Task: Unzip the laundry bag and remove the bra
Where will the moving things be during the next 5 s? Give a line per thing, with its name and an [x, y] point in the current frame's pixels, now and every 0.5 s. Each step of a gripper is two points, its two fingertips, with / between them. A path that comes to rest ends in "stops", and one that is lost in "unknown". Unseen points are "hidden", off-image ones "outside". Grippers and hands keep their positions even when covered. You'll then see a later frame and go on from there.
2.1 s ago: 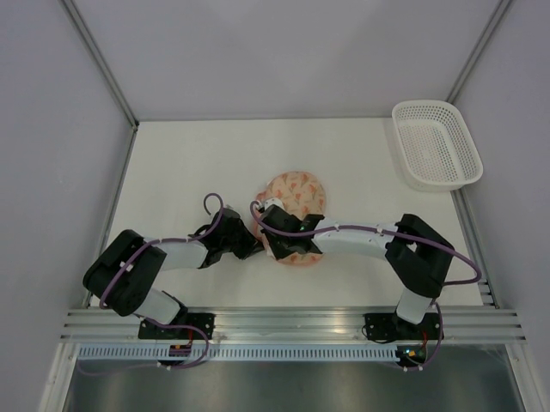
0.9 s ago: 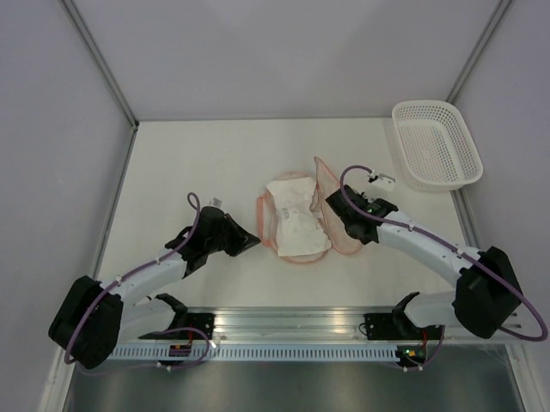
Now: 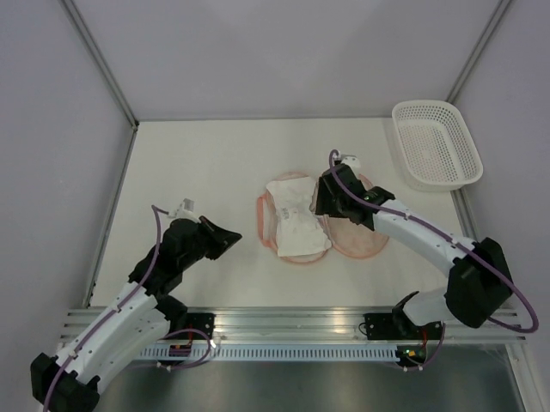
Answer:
white bra: [297, 217] [297, 217] [300, 214] [304, 209] [324, 182] [382, 138] [421, 142] [433, 146] [428, 149] stops
robot's left gripper: [240, 235]/[240, 235] [230, 231]/[230, 231] [229, 233]/[229, 233] [228, 234]/[228, 234] [226, 236]/[226, 236] [226, 236]/[226, 236] [229, 237]/[229, 237] [232, 239]/[232, 239] stops
robot's right gripper: [320, 207]/[340, 208] [283, 209]/[301, 207] [296, 211]/[296, 211] [298, 195]/[298, 195] [326, 160]/[326, 160] [401, 113]/[401, 113] [442, 114]/[442, 114] [447, 138]/[447, 138] [419, 148]/[423, 151] [422, 81]/[449, 97] [371, 178]/[392, 192]

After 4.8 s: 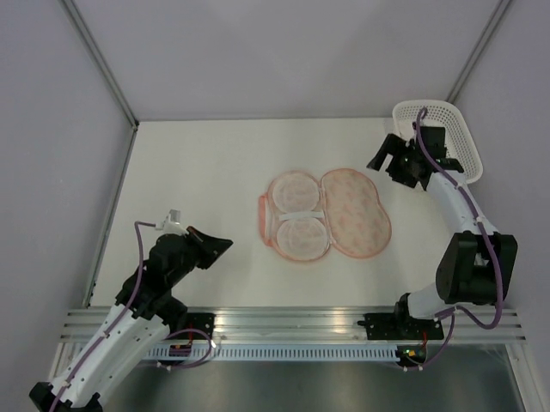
pink patterned mesh laundry bag: [325, 215] [325, 215] [325, 215] [320, 216] [315, 217] [314, 212] [299, 214] [289, 216] stops
robot's left gripper: [231, 241]/[231, 241] [232, 244]/[232, 244] [234, 246]/[234, 246] [234, 247]/[234, 247] [234, 248]/[234, 248] [232, 248]/[232, 248] [231, 248]/[231, 248] [229, 251]/[229, 251] [227, 251]/[227, 251] [224, 255]/[233, 243] [221, 231]/[236, 221]
robot's right gripper: [370, 165]/[393, 176] [373, 186]/[388, 203] [373, 191]/[388, 208] [368, 201]/[370, 203] [367, 201]/[367, 201] [358, 184]/[358, 184] [315, 179]/[315, 179] [270, 196]/[270, 196] [259, 205]/[272, 208] [284, 176]/[310, 172] [315, 197]/[342, 189]

